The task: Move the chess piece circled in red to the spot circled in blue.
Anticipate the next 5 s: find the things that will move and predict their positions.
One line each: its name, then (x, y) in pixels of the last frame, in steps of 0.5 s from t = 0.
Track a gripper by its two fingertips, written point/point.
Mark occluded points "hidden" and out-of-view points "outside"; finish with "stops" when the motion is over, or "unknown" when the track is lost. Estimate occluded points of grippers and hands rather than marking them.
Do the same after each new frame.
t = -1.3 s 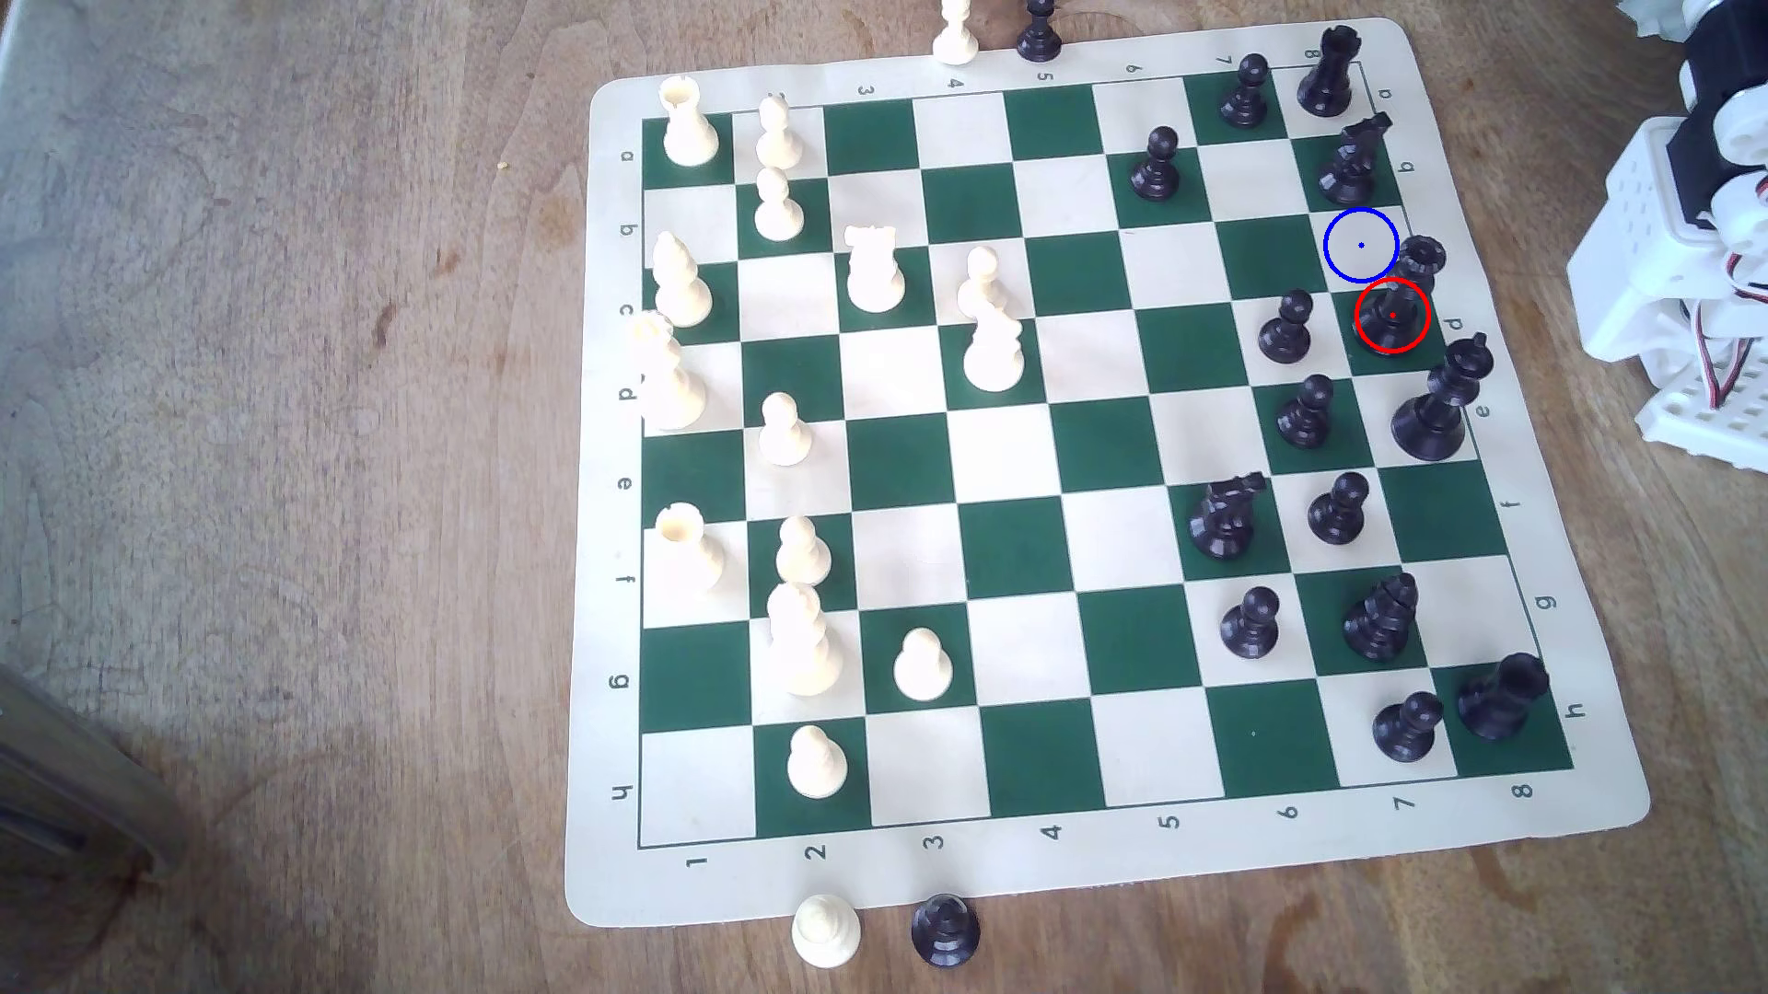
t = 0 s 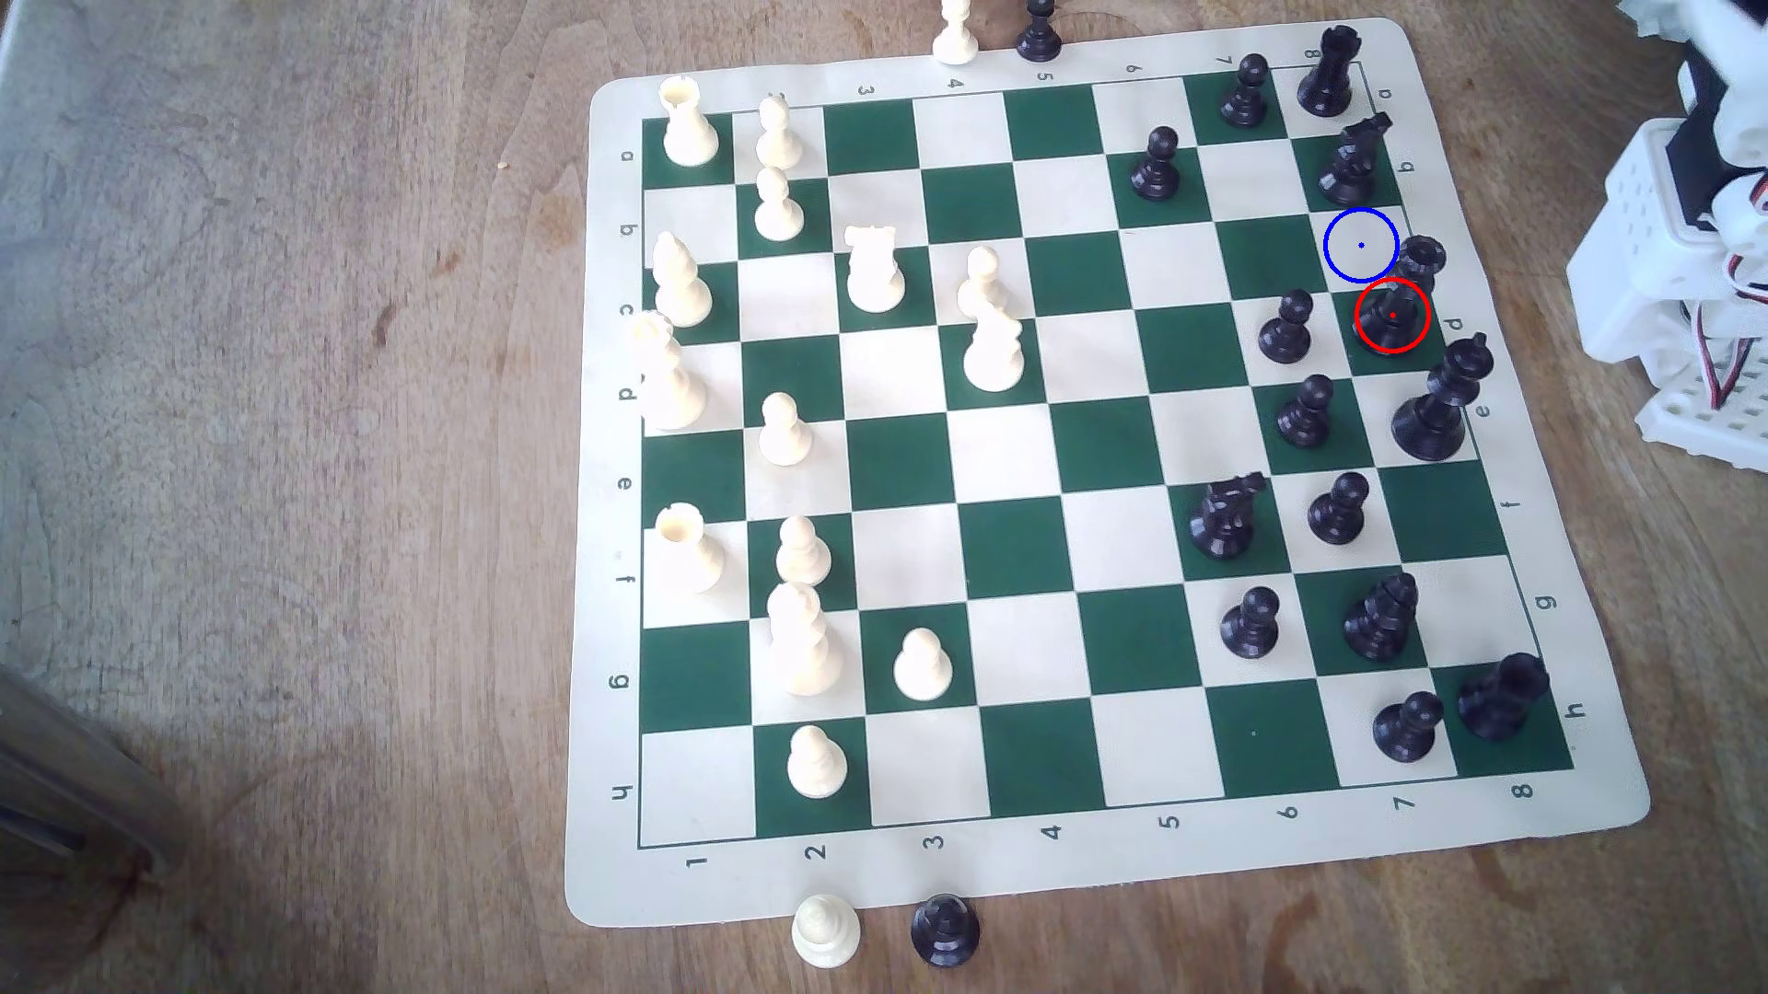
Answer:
black chess queen: (1401, 293) (1401, 293) (1401, 293) (1401, 293) (1401, 293) (1401, 291) (1399, 287) (1406, 265) (1387, 230) (1364, 207) (1369, 213)
gripper: outside (1293, 42)/(1294, 46) (1435, 231)/(1443, 263) (1403, 240)/(1407, 270) (1402, 245)/(1406, 282) (1418, 246)/(1422, 279) (1427, 250)/(1430, 271) (1434, 204)/(1437, 224) (1420, 169)/(1423, 188) (1383, 145)/(1385, 163) (1411, 167)/(1416, 186)

